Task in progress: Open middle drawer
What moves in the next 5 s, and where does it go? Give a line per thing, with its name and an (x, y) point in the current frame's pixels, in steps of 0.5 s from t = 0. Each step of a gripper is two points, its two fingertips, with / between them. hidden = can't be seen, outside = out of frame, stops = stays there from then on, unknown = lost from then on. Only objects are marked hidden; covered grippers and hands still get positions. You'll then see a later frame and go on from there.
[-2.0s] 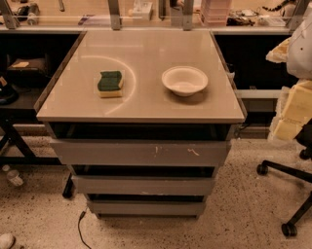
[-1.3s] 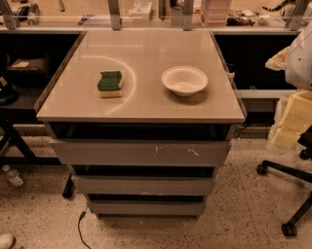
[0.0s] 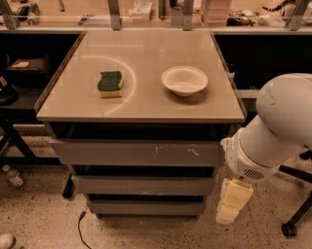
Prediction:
robot gripper: (223, 221)/(221, 142) (197, 235)/(205, 164) (182, 240)/(194, 174) (173, 240)/(187, 179) (164, 241)/(179, 184) (161, 234)/(177, 181) (158, 227)/(175, 179) (160, 221)/(175, 176) (162, 217)/(176, 176) (164, 211)/(177, 177) (167, 201)/(175, 183)

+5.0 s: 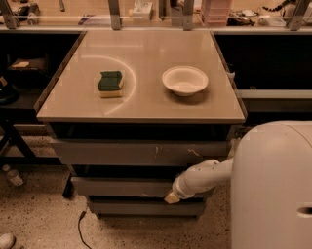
gray drawer: (143, 182) (143, 185) (143, 187) (143, 188) (143, 192) (143, 194) (143, 194) (144, 195) stops
robot gripper: (167, 201)/(175, 183) (169, 199)/(174, 188) (170, 198)/(174, 191) (170, 200)/(174, 193) (171, 207)/(175, 200) (172, 212)/(176, 204) (173, 211)/(176, 203) (173, 213)/(177, 205) (174, 214)/(177, 206) (174, 216)/(178, 208) (174, 218)/(178, 210)

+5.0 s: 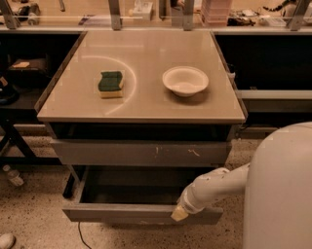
gray drawer: (143, 197) (143, 198) (143, 199) (143, 200) (143, 201) (143, 202) stops
robot gripper: (174, 218)/(178, 210) (174, 220)/(178, 212) (175, 223)/(179, 214) (175, 225)/(179, 217) (175, 227)/(179, 218) (176, 229)/(180, 220) (176, 230)/(180, 222) (178, 231)/(182, 223) stops

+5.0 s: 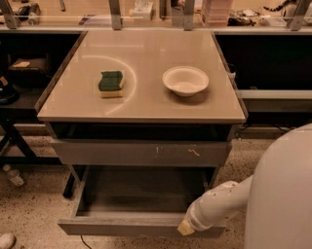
gray drawer: (143, 204) (143, 204) (143, 205) (143, 206) (143, 207) (143, 208) (142, 209) stops
robot gripper: (180, 231)/(184, 223) (180, 233)/(184, 225) (180, 234)/(184, 226) (181, 236)/(185, 228) (181, 238)/(185, 230) (181, 241)/(185, 232) (182, 243)/(186, 235) (182, 243)/(186, 235) stops

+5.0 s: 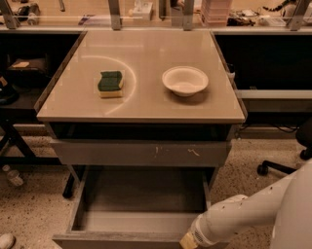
robot gripper: (183, 246)/(187, 237) (183, 246)/(187, 237) (183, 246)/(187, 238) (186, 246)/(188, 237) (189, 245)/(189, 237) (191, 245)/(190, 236) (191, 245)/(190, 236) (191, 245)/(190, 237) (191, 247)/(190, 239) (191, 247)/(191, 242) (193, 247)/(193, 244)

